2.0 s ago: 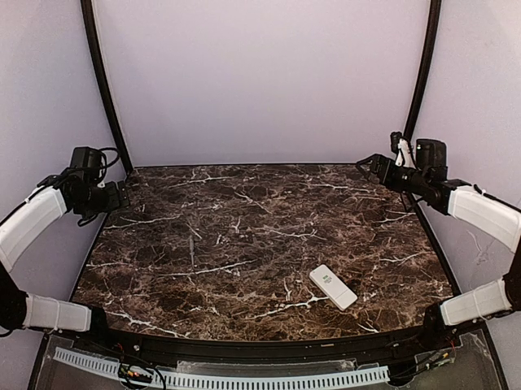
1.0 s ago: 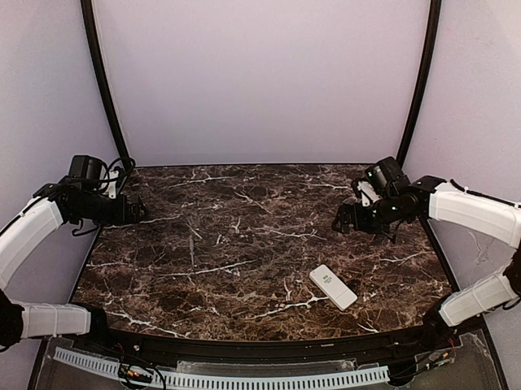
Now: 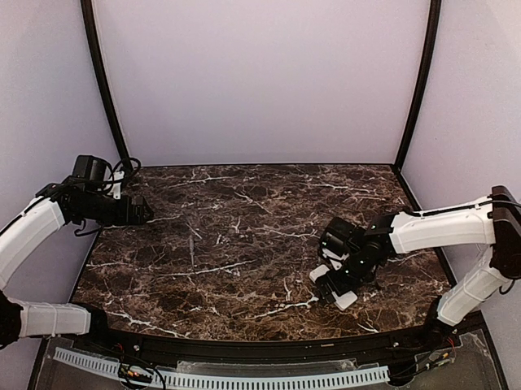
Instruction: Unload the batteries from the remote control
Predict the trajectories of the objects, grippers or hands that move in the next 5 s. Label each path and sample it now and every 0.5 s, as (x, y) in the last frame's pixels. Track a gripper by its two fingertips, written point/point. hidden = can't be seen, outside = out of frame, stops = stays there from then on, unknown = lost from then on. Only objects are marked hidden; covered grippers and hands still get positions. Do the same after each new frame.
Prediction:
white remote control: (333, 287) (333, 287) (327, 284) (313, 278) (286, 249) (267, 231) (248, 231) (241, 234) stops
white battery cover: (345, 300) (345, 300) (339, 297) (324, 291) hidden hidden hidden hidden hidden hidden hidden
left gripper: (154, 215)/(151, 210) (156, 216)/(153, 211) (157, 216)/(155, 211) (160, 217)/(158, 212) (164, 209)/(162, 204) (180, 204)/(191, 194) (214, 203)/(222, 194) (223, 215)/(234, 210) (232, 224)/(234, 218) (234, 229)/(235, 224) (234, 230)/(235, 225)
right gripper: (322, 301)/(339, 284) (330, 305)/(347, 290) (329, 303)/(343, 290) (318, 296)/(329, 285) (293, 273)/(304, 261) (280, 257)/(289, 245) (258, 253)/(267, 241) (252, 253)/(261, 241) (248, 251)/(257, 240) (249, 253)/(259, 241) (257, 259)/(251, 237)

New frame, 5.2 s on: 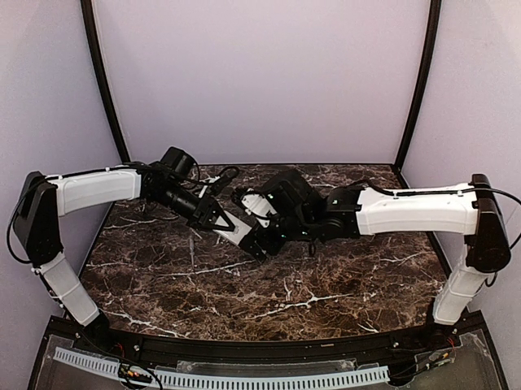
white remote control: (238, 233) (236, 212) (242, 185) (247, 188) (247, 189) (246, 193) (247, 197) (246, 198) (243, 195) (242, 192) (245, 197)
white battery cover: hidden (254, 222) (264, 192) (269, 194) (269, 195) (268, 199) (268, 205) (267, 205) (265, 202) (264, 199) (266, 203)
left gripper: (234, 230)/(234, 225) (229, 210)/(229, 206) (234, 183)/(234, 180) (237, 186)/(237, 183) (237, 187)/(237, 184) (236, 191)/(236, 188) (237, 195)/(237, 192) (236, 195)/(236, 192) (234, 193)/(234, 189) (232, 190)/(232, 186) (234, 194)/(234, 191)
right gripper: (260, 261)/(248, 236) (284, 217)/(272, 203) (282, 198)/(277, 192) (280, 193)/(269, 184) (276, 194)/(265, 184) (269, 198)/(261, 190) (265, 199)/(259, 193) (265, 200)/(260, 195) (265, 198)/(259, 193) (264, 194)/(258, 188) (263, 199)/(255, 192)

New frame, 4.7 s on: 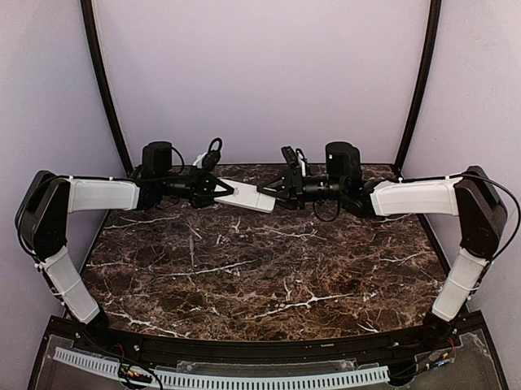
white remote control: (245, 195) (245, 199) (244, 199) (244, 198) (245, 199) (244, 200) (239, 205) (236, 208) stops
white battery cover: (266, 202) (266, 205) (266, 204) (265, 204) (266, 205) (265, 208) (259, 213) stops
left gripper: (234, 193)/(234, 189) (235, 196)/(235, 192) (235, 196)/(235, 193) (234, 196)/(234, 193) (235, 197)/(235, 193) (235, 198)/(235, 195) (230, 202)/(231, 199) (229, 205)/(229, 201) stops
right gripper: (264, 196)/(256, 188) (262, 202)/(255, 195) (263, 206)/(255, 201) (264, 208)/(257, 203) (264, 208)/(258, 203) (264, 212)/(257, 207) (262, 214)/(255, 209) (260, 216)/(254, 210) (260, 216)/(255, 211) stops

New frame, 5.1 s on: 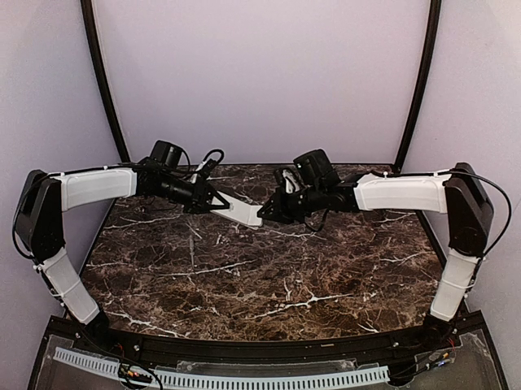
white remote control: (236, 210) (235, 210) (237, 210) (238, 205) (236, 200) (238, 201) (252, 233) (255, 252) (253, 251) (250, 253) (253, 263)
white battery cover: (256, 215) (256, 214) (258, 214) (266, 211) (292, 212) (330, 229) (351, 252) (347, 255) stops
left gripper: (230, 208)/(230, 205) (230, 208)/(230, 205) (232, 208)/(232, 204) (232, 203)/(232, 200) (229, 198)/(229, 194) (230, 198)/(230, 195) (246, 229)/(248, 226) (247, 248)/(250, 244) (243, 248)/(245, 244) (240, 250)/(243, 247) (243, 261)/(246, 257)
right gripper: (260, 218)/(257, 214) (259, 216)/(256, 212) (260, 215)/(258, 212) (269, 212)/(267, 208) (294, 212)/(292, 209) (331, 229)/(327, 228) (352, 250)/(346, 250) (349, 254)/(336, 258) (335, 248)/(322, 249) (325, 246)/(315, 245) (323, 245)/(312, 242)

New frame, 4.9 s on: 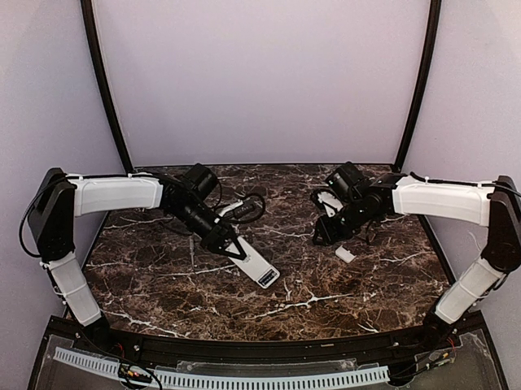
white remote control: (253, 262) (253, 270) (252, 283) (255, 283) (259, 278) stops
left gripper: (243, 259)/(246, 255) (243, 266)/(247, 263) (245, 278)/(248, 274) (247, 278)/(251, 275) (251, 273)/(255, 269) (251, 268)/(257, 262) (231, 242)/(245, 234) (202, 240)/(207, 228) (194, 250)/(196, 240) (190, 260)/(195, 252) (190, 256)/(196, 252)
right gripper: (323, 245)/(313, 243) (320, 244)/(309, 241) (318, 247)/(307, 244) (318, 248)/(307, 245) (318, 249)/(307, 246) (318, 247)/(307, 245) (316, 248)/(305, 246) (314, 249)/(302, 246) (311, 249)/(299, 246) stops

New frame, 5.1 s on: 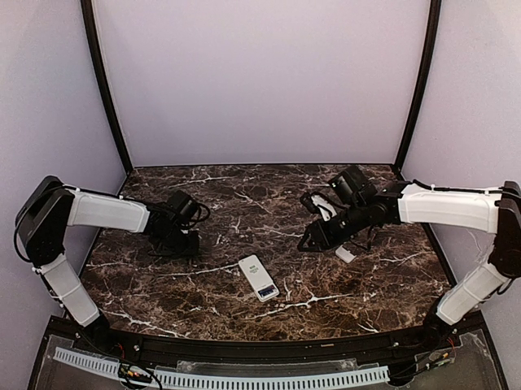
thin clear-handled screwdriver: (191, 250) (199, 246) (219, 234) (247, 220) (257, 219) (268, 225) (274, 229) (276, 227) stops
left gripper: (190, 255)/(196, 252) (197, 251)/(204, 247) (215, 241)/(221, 234) (237, 232)/(241, 227) (247, 228)/(250, 223) (258, 231)/(260, 227) (265, 234)/(266, 230) (266, 233)/(267, 229) (268, 232)/(269, 228) stops
right gripper: (309, 251)/(297, 249) (307, 249)/(295, 246) (302, 241)/(290, 238) (300, 231)/(288, 223) (300, 228)/(286, 213) (293, 228)/(280, 208) (283, 236)/(269, 215) (278, 233)/(265, 216) (273, 233)/(263, 221) (271, 233)/(265, 224) (270, 232)/(266, 226)

